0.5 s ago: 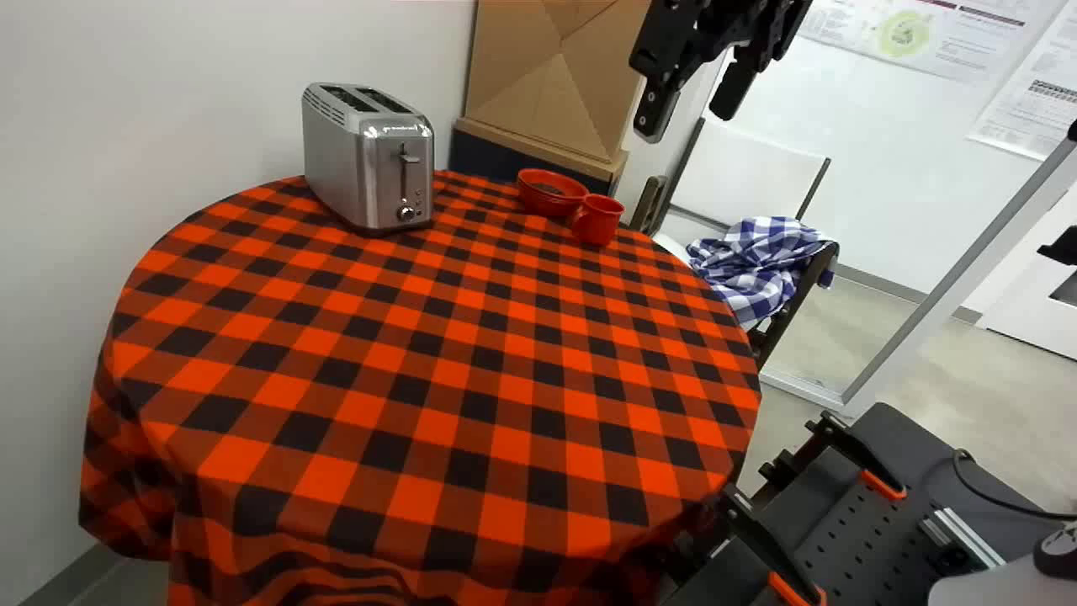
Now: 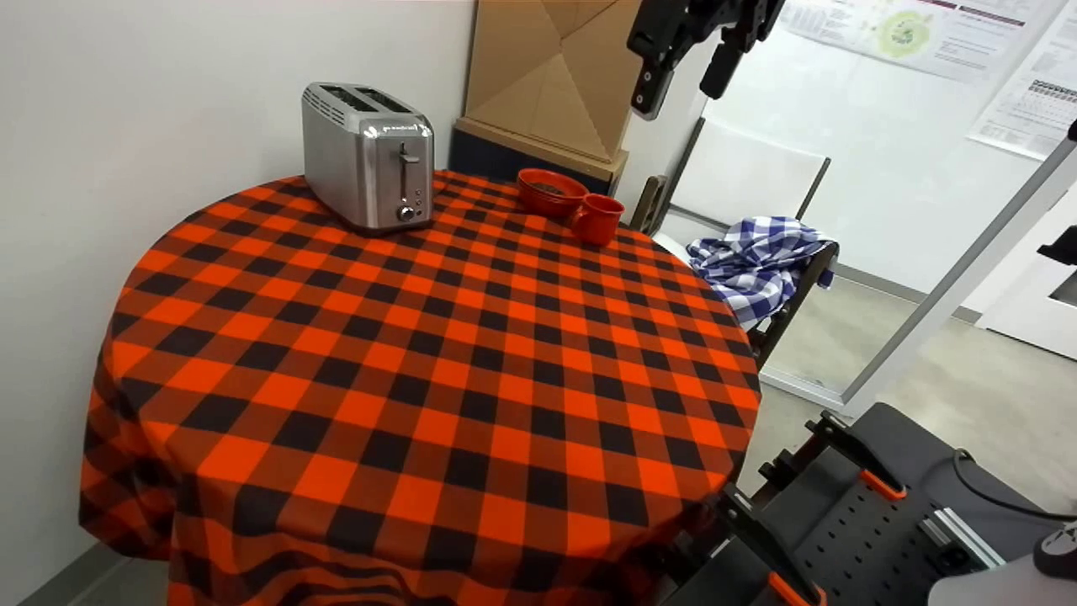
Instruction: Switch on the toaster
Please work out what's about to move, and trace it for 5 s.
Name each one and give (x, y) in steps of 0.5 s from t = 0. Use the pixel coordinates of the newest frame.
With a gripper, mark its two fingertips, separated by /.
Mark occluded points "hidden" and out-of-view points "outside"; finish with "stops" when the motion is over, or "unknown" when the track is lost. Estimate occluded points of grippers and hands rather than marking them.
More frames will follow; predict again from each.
toaster lever: (409, 158) (409, 158) (409, 158) (409, 158) (409, 158) (409, 158) (409, 158) (409, 158) (409, 160) (408, 175) (408, 189)
gripper: (705, 96)/(643, 114) (614, 60)/(554, 67) (548, 60)/(490, 67) (519, 70)/(462, 76) (516, 69)/(460, 75) (507, 76)/(453, 81) (466, 106)/(433, 109) (411, 127)/(409, 127) (409, 151)/(408, 152) (406, 168)/(406, 168) (405, 191)/(404, 192)

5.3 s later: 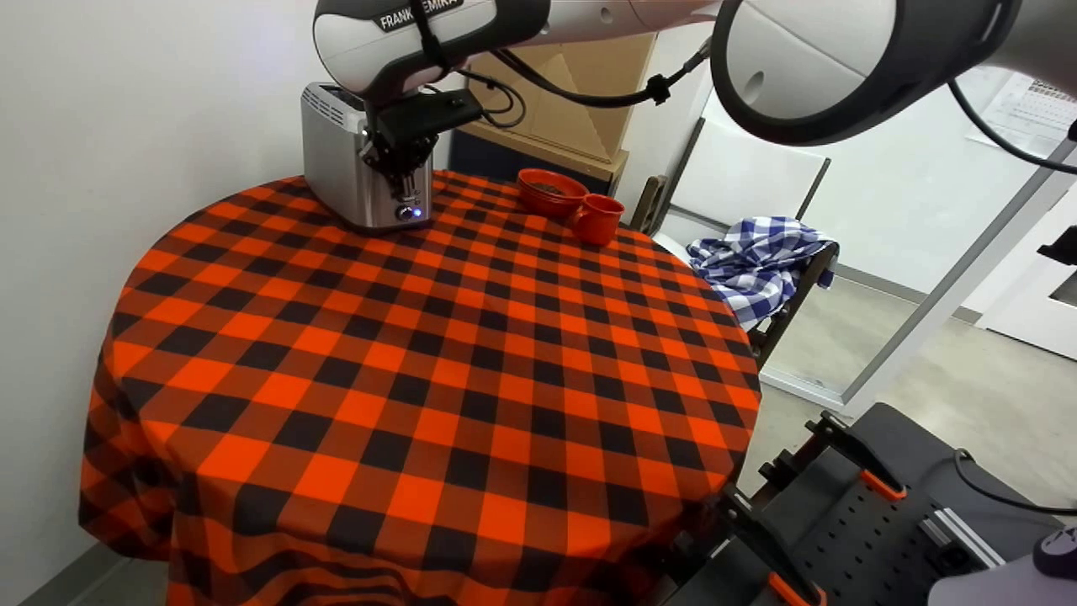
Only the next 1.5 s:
gripper: (406, 192)/(405, 193) (421, 188)/(407, 192) (460, 146)/(417, 150) (463, 106)/(413, 110)

